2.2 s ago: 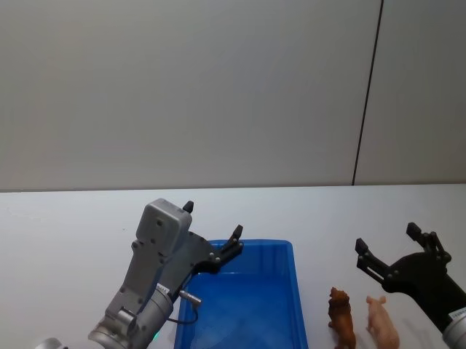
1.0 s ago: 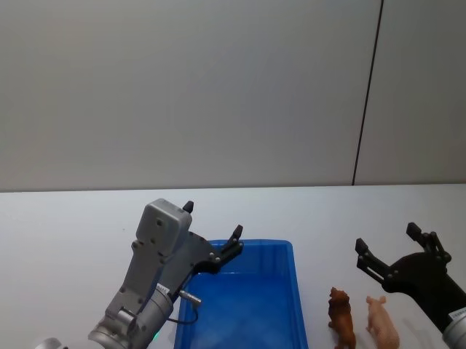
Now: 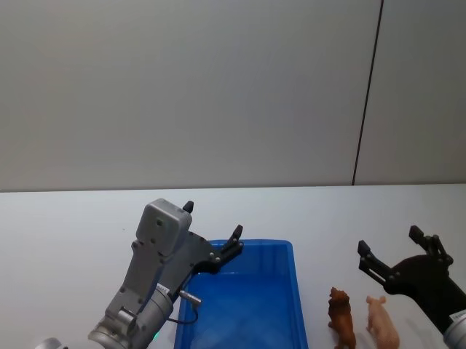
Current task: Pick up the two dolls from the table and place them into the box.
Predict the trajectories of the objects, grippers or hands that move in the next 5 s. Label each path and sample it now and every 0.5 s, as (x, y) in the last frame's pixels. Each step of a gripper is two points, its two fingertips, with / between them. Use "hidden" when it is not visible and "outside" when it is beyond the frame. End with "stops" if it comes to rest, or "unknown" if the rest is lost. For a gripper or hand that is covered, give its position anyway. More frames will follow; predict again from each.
pink toy pig: (383, 325) (383, 325) (383, 325) (383, 325) (383, 325) (384, 324) (386, 317) (373, 294) (331, 285) (289, 277) (265, 313)
robot's right gripper: (361, 246)/(410, 231) (371, 262)/(421, 250) (374, 291)/(423, 280) (372, 318)/(420, 306) (368, 331)/(415, 318) (374, 335)/(404, 326) (380, 331)/(398, 326) (371, 302)/(389, 295) (339, 282)/(356, 273) (287, 287)/(302, 276) (250, 305)/(272, 287)

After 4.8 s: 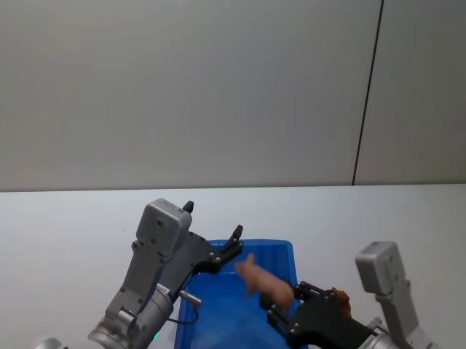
pink toy pig: (265, 282) (266, 332) (270, 341) stops
brown toy lion: (341, 319) (341, 319) (341, 319) (341, 319) (341, 319) (341, 319) (341, 319) (341, 319) (336, 306) (328, 285) (319, 263)
robot's right gripper: (262, 299)/(277, 286) (242, 308)/(273, 282) (257, 298)/(297, 270) (294, 297)/(339, 274) (324, 306)/(371, 288) (333, 319)/(381, 304) (326, 331)/(373, 318) (326, 335)/(357, 326) (339, 330)/(353, 326) (344, 303)/(358, 299) (320, 278)/(334, 272)

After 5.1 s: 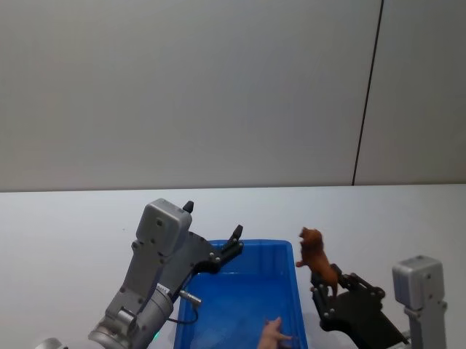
brown toy lion: (317, 259) (283, 272) (249, 284) (235, 289) stops
robot's left gripper: (189, 205)/(236, 228) (189, 205)/(236, 228) (189, 205)/(236, 228) (189, 205)/(236, 228) (189, 205)/(236, 228) (188, 205)/(234, 229) (159, 217)/(207, 236) (121, 242)/(169, 256) (106, 273)/(154, 286) (105, 294)/(151, 307) (106, 307)/(149, 318)
robot's right gripper: (313, 275)/(327, 269) (266, 275)/(282, 268) (252, 278)/(286, 262) (281, 273)/(327, 255) (326, 277)/(376, 264) (346, 280)/(398, 270) (352, 281)/(404, 271) stops

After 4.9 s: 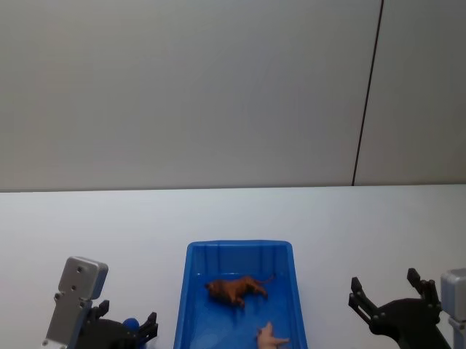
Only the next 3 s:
round blue toy: (131, 337) (129, 337) (135, 318) (145, 295) (154, 271) (196, 293) (237, 314)
robot's left gripper: (105, 304)/(150, 316) (112, 316)/(141, 323) (119, 321)/(133, 324) (127, 292)/(138, 295) (152, 257)/(160, 260) (190, 243)/(197, 248) (226, 237)/(249, 256)

